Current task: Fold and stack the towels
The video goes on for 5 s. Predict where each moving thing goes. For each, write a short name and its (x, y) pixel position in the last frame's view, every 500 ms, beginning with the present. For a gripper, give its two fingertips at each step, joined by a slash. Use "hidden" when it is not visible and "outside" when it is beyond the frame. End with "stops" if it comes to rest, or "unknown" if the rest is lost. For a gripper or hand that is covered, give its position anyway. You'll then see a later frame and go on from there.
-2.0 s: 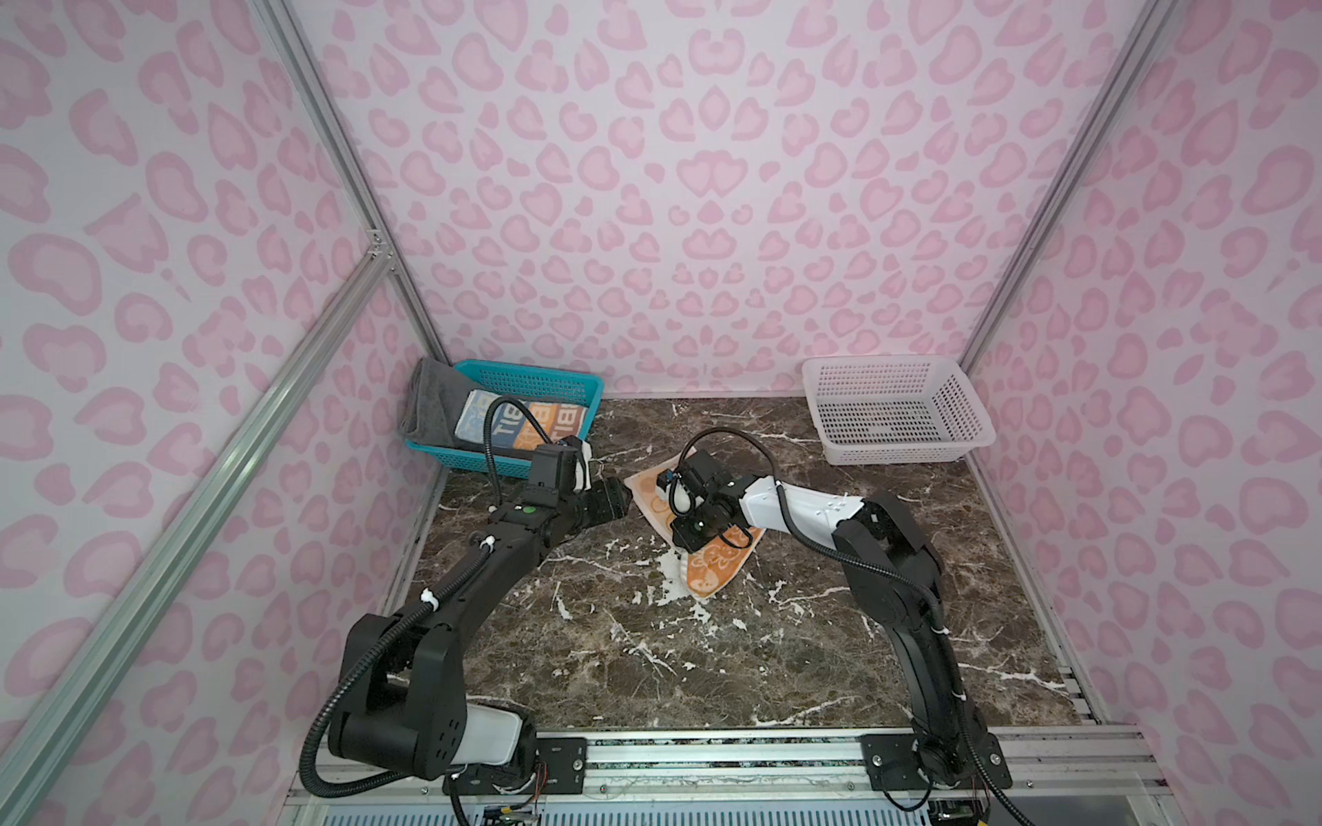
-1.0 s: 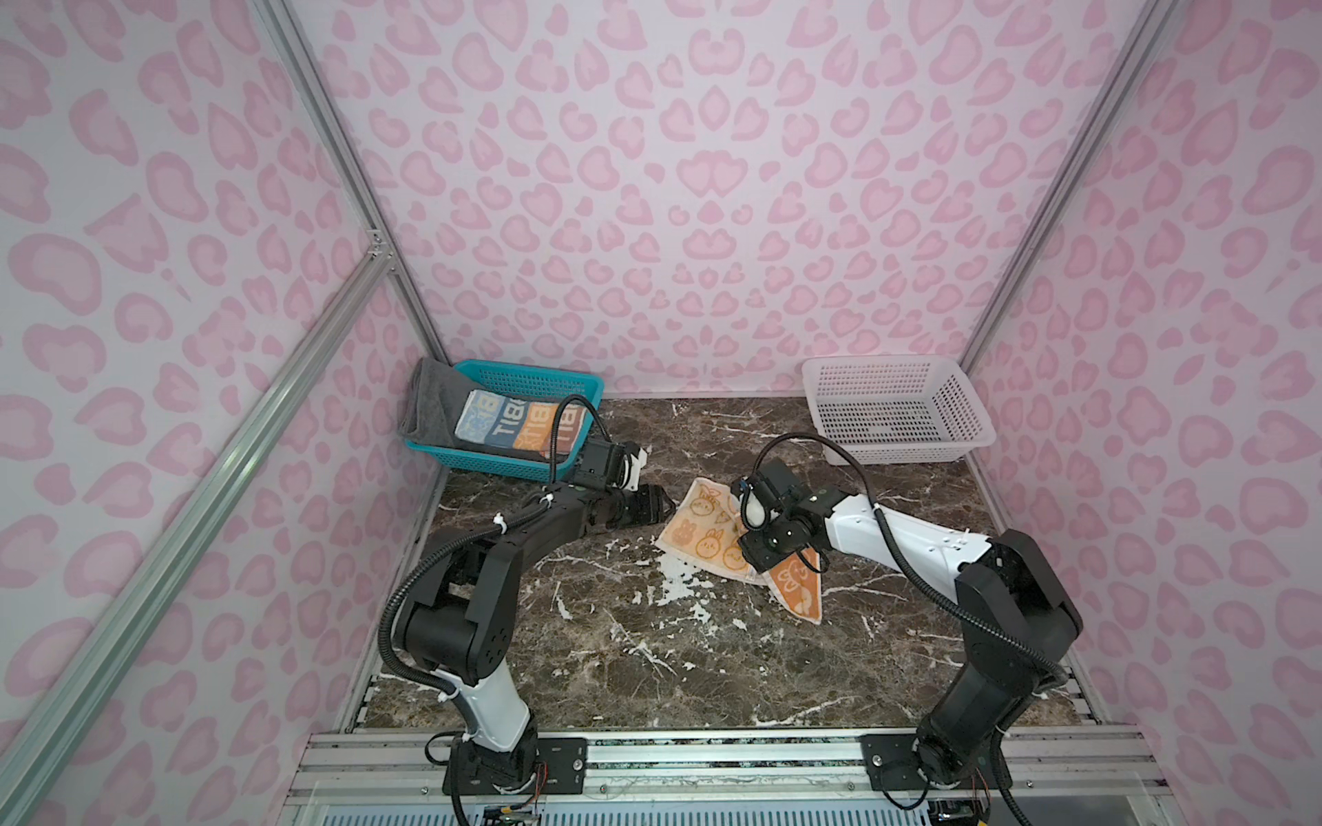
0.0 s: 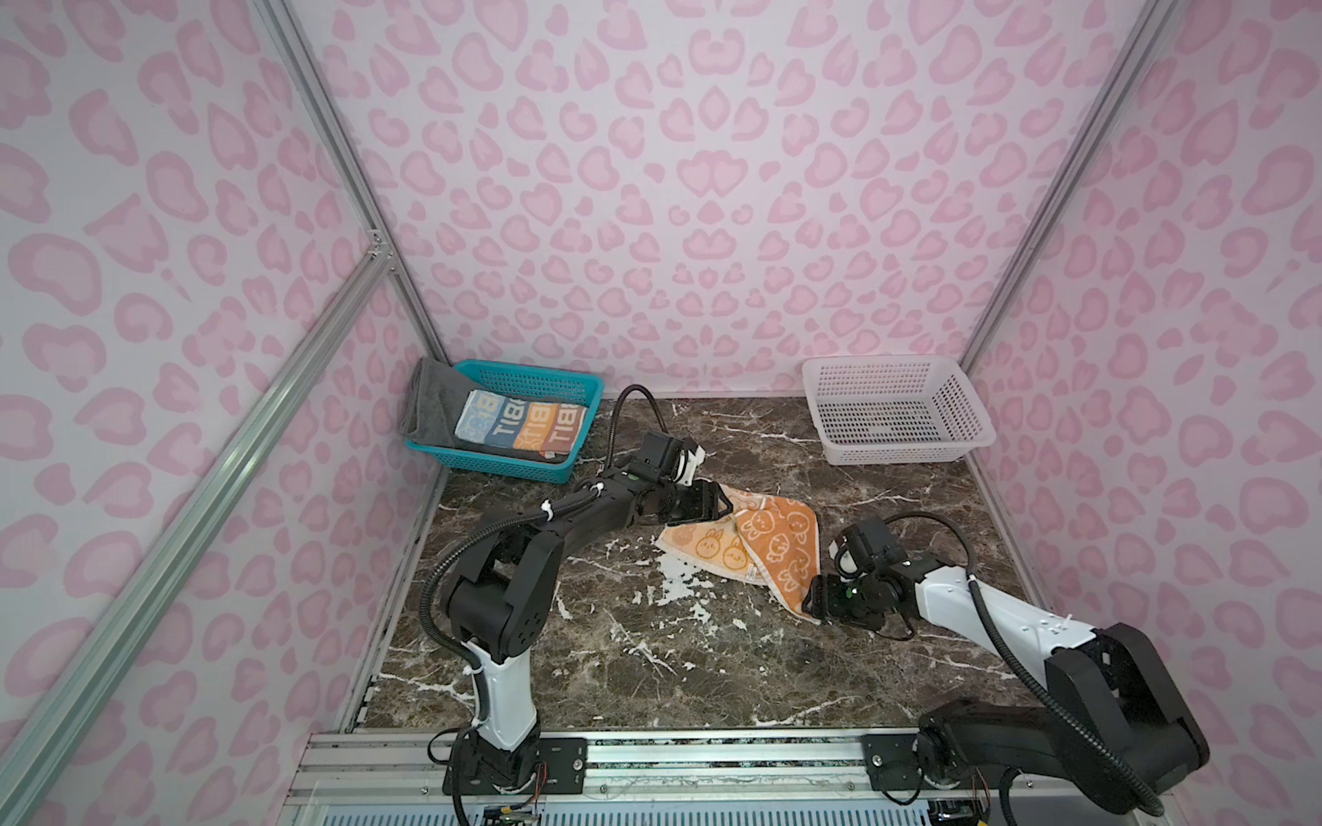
robot's left gripper: (704, 513)/(732, 508) (704, 513)/(731, 508) (703, 514)/(730, 510) (698, 502)/(725, 495) (718, 505)/(741, 488) (730, 505)/(750, 485) (725, 509)/(744, 493) (709, 503)/(736, 511) (725, 499)/(751, 516) (733, 490)/(752, 502) (738, 488)/(739, 488)
robot's right gripper: (803, 610)/(839, 617) (789, 607)/(811, 619) (798, 613)/(808, 619) (787, 515)/(788, 516) (780, 476)/(781, 476) (783, 438)/(784, 439) (785, 436)/(786, 436) (785, 430)/(786, 430) (789, 428)/(790, 429) stops

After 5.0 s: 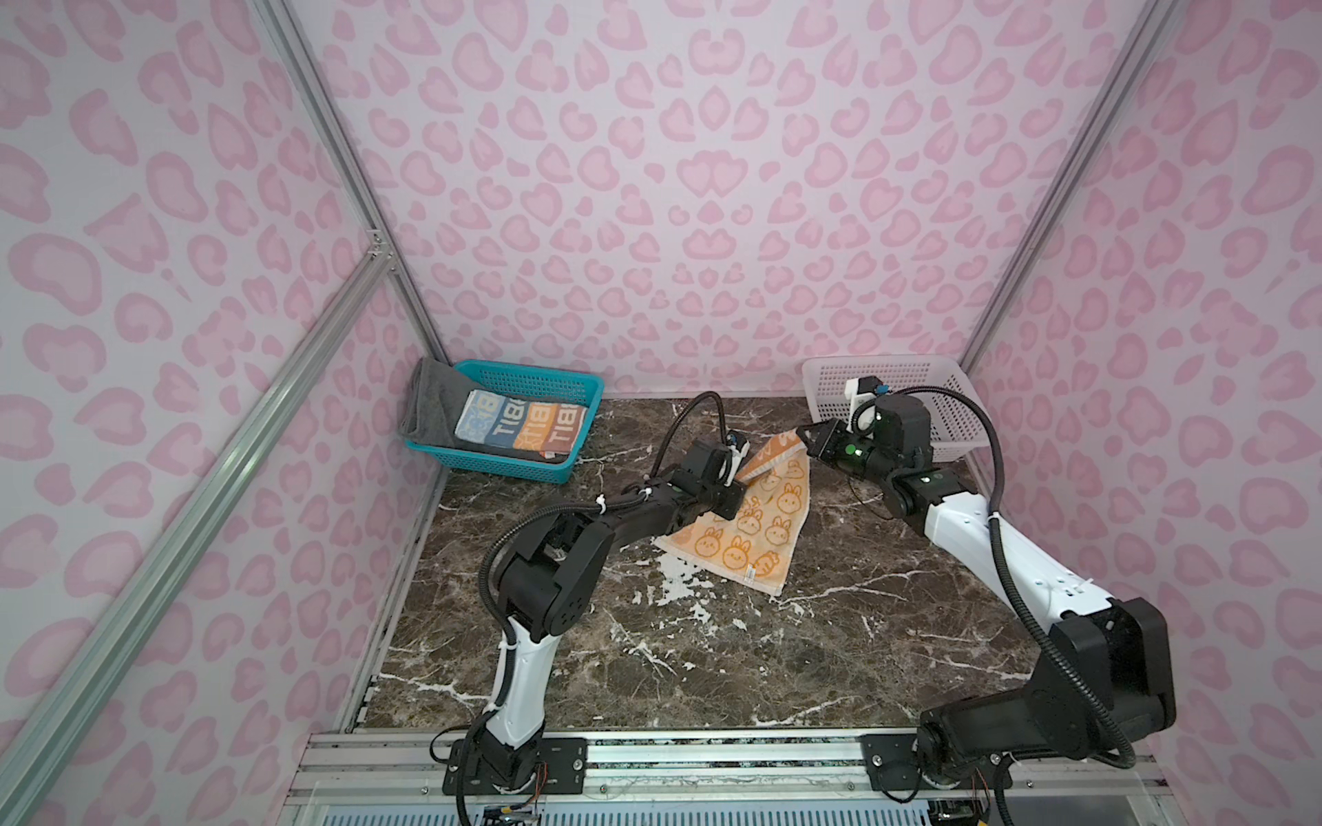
orange patterned towel: (748, 518) (740, 507) (726, 501) (718, 506) (718, 494) (708, 480) (707, 497) (706, 514) stops
robot's left gripper: (736, 487)/(737, 488) (699, 449)/(700, 450) (662, 419)/(663, 420) (646, 442)/(647, 444) (656, 410)/(657, 411) (649, 380)/(650, 380) (653, 426)/(654, 427) (653, 477)/(654, 477) (660, 512)/(661, 513) (662, 530)/(663, 530) (653, 543)/(658, 547)
robot's right gripper: (799, 429)/(800, 430) (800, 430)/(802, 430) (789, 422)/(790, 422) (802, 420)/(803, 419) (783, 393)/(784, 393) (763, 377)/(764, 377) (762, 426)/(763, 426) (761, 473)/(762, 473) (763, 509)/(765, 509) (768, 535)/(769, 535) (768, 544)/(776, 545)

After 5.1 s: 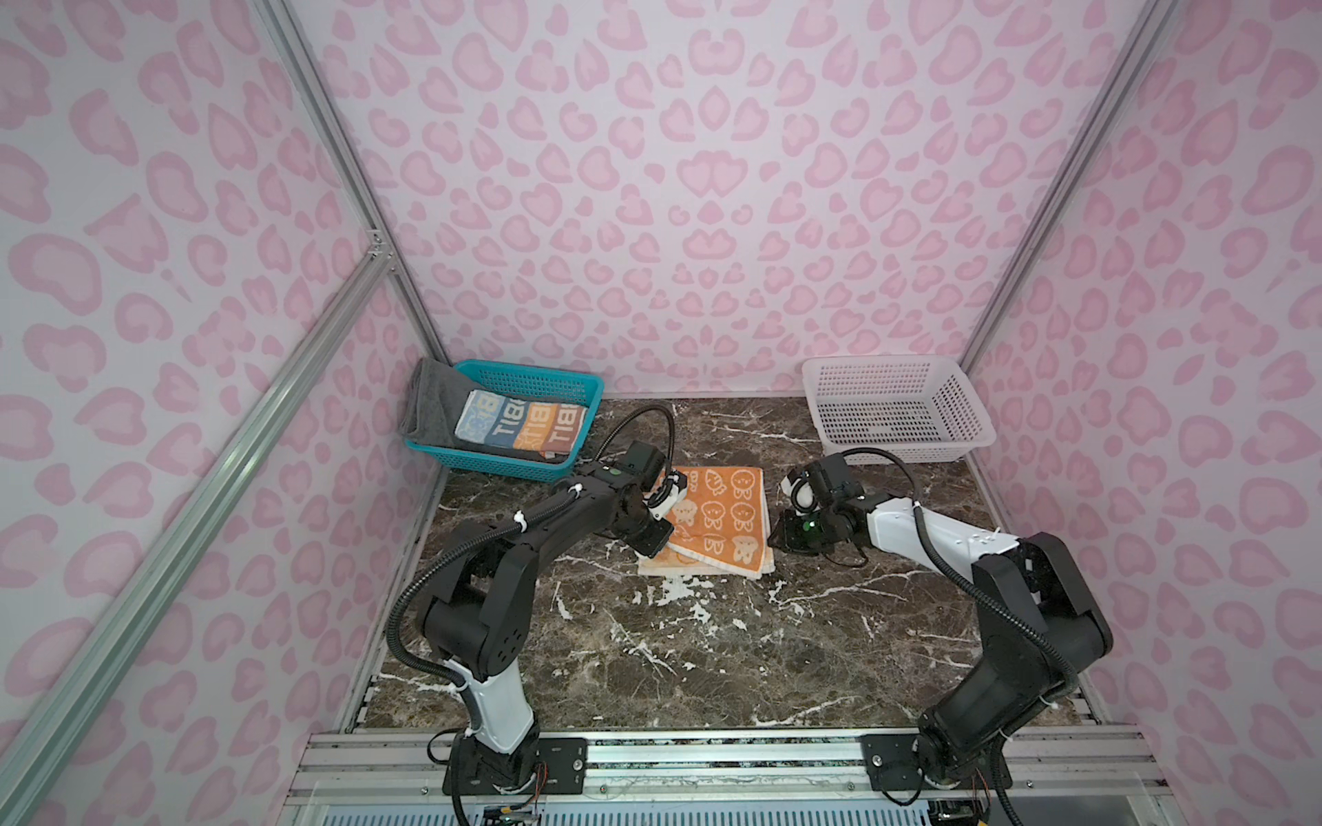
robot's left gripper: (654, 543)/(660, 547) (654, 540)/(670, 551) (649, 523)/(665, 529) (627, 520)/(645, 520) (623, 543)/(639, 540) (629, 556)/(637, 554) (632, 552)/(633, 551) (638, 540)/(638, 540) (640, 562)/(641, 562) (626, 541)/(647, 536) (653, 535)/(653, 535)
robot's right gripper: (767, 543)/(776, 544) (756, 552)/(773, 553) (755, 569)/(773, 569) (755, 570)/(773, 571) (748, 573)/(768, 572) (743, 573)/(757, 573) (746, 566)/(748, 566) (760, 549)/(761, 549) (768, 572)/(769, 572) (761, 557)/(782, 556) (751, 543)/(760, 542)

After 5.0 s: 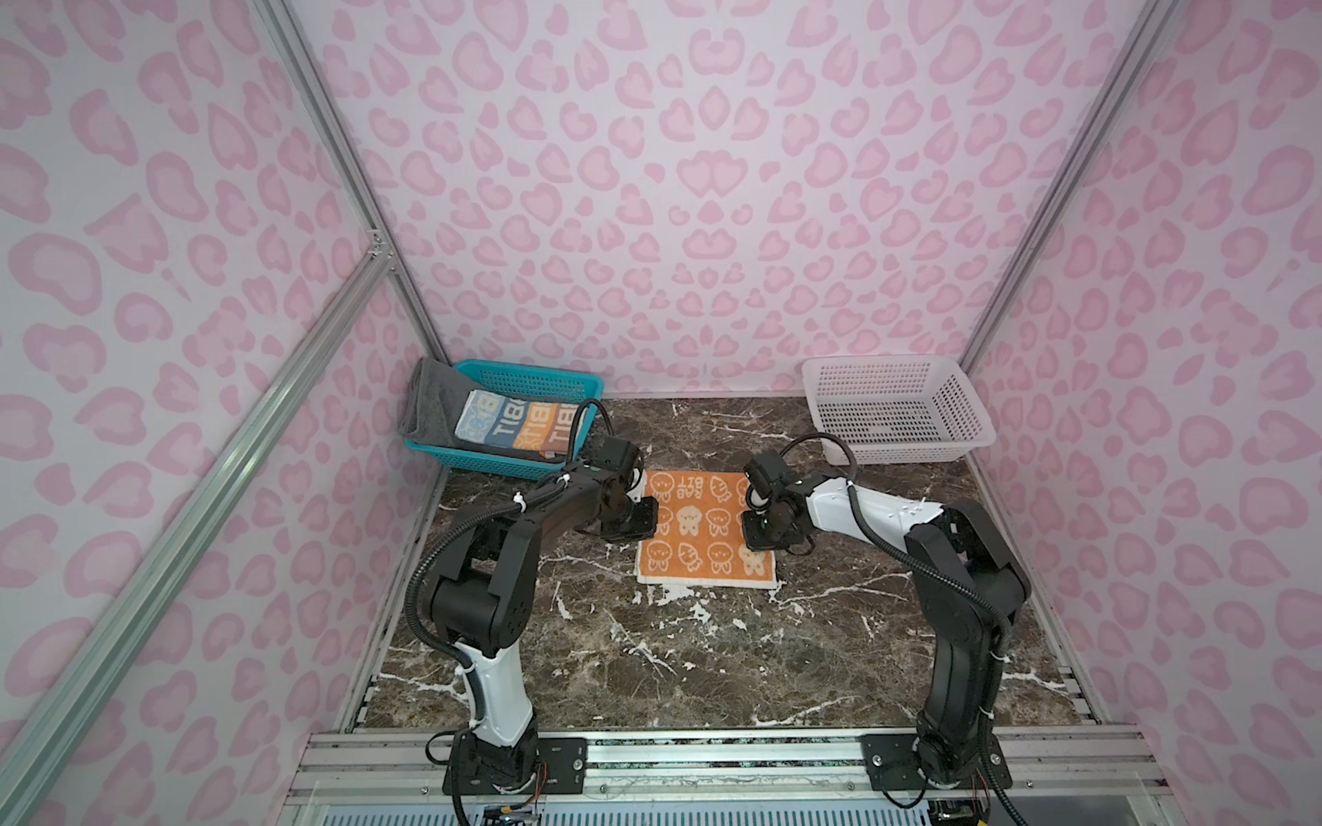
orange patterned towel: (704, 529) (708, 549) (708, 549) (708, 549) (708, 549) (708, 543) (708, 537) (708, 560) (708, 566) stops
robot's left gripper: (653, 535)/(653, 535) (652, 577)/(653, 577) (644, 508)/(664, 506) (646, 483)/(663, 480) (651, 493)/(666, 491) (659, 486)/(660, 486) (657, 477)/(658, 477) (657, 529)/(659, 529) (654, 563)/(656, 563) (635, 576)/(654, 575) (646, 566)/(654, 565)
robot's right gripper: (751, 543)/(760, 542) (759, 571)/(767, 570) (764, 512)/(787, 513) (765, 499)/(784, 502) (760, 495)/(776, 498) (761, 486)/(762, 487) (767, 489)/(768, 489) (769, 533)/(770, 532) (771, 561)/(773, 561) (767, 571)/(786, 567) (747, 575)/(756, 573)

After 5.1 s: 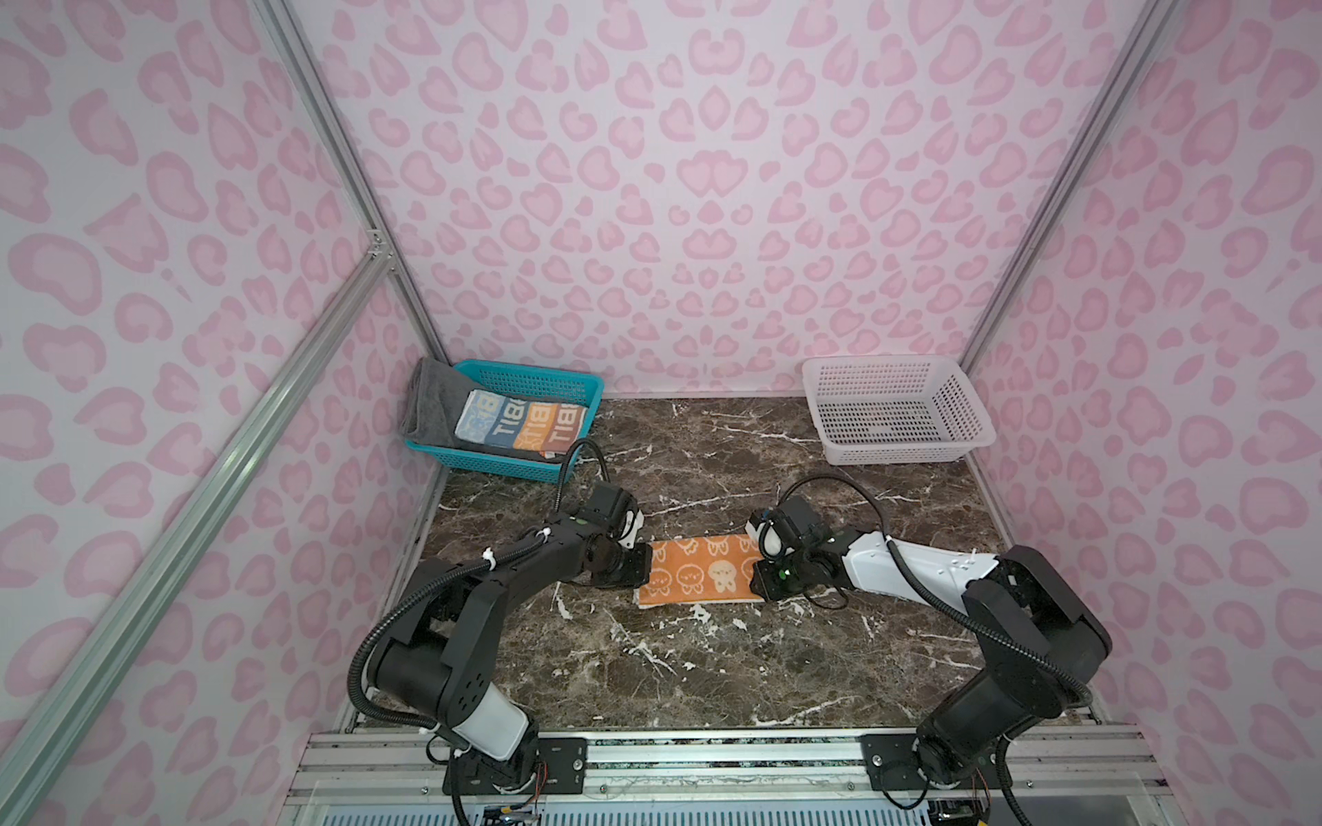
orange patterned towel: (702, 570) (703, 572) (704, 572) (702, 572) (705, 571) (714, 570) (714, 561) (704, 541) (670, 497) (621, 446) (585, 421)
robot's left gripper: (647, 579)/(648, 579) (644, 572)/(651, 571) (603, 518)/(639, 509) (566, 542)/(604, 525) (580, 574)/(612, 554) (631, 570)/(658, 551) (655, 570)/(674, 557) (668, 523)/(670, 522) (649, 448)/(650, 447) (603, 403)/(604, 403) (552, 381)/(554, 381)
robot's right gripper: (751, 589)/(759, 586) (742, 580)/(761, 572) (697, 599)/(721, 551) (682, 606)/(697, 561) (679, 580)/(683, 570) (690, 574)/(692, 572) (688, 572)/(690, 569) (689, 571)/(707, 545) (706, 530)/(745, 499) (716, 514)/(758, 487) (710, 512)/(750, 486)

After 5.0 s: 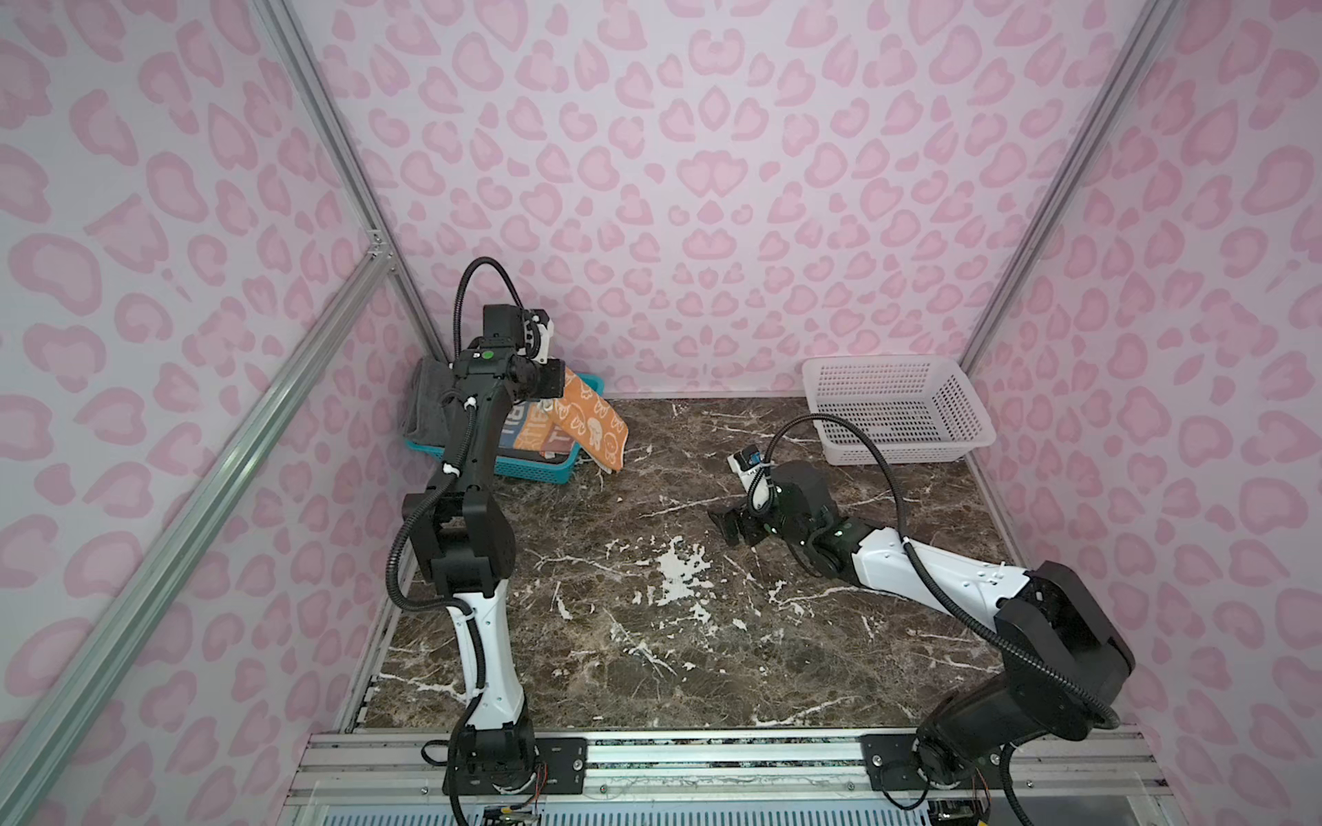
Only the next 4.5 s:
orange patterned towel: (587, 421) (556, 413) (529, 421) stops
robot's left gripper: (556, 381)/(558, 381) (505, 390)/(507, 390) (488, 392)/(490, 392) (461, 394)/(492, 396) (472, 406)/(510, 405) (508, 415)/(548, 416) (490, 446)/(536, 442) (502, 497)/(553, 488) (509, 514)/(558, 507) (510, 508)/(559, 502)
robot's right gripper: (710, 512)/(750, 486) (705, 507)/(745, 481) (704, 502)/(743, 477) (703, 502)/(743, 478) (705, 496)/(746, 472) (726, 480)/(772, 456) (803, 474)/(854, 467) (867, 498)/(924, 506) (864, 495)/(920, 502) (867, 507)/(923, 510)

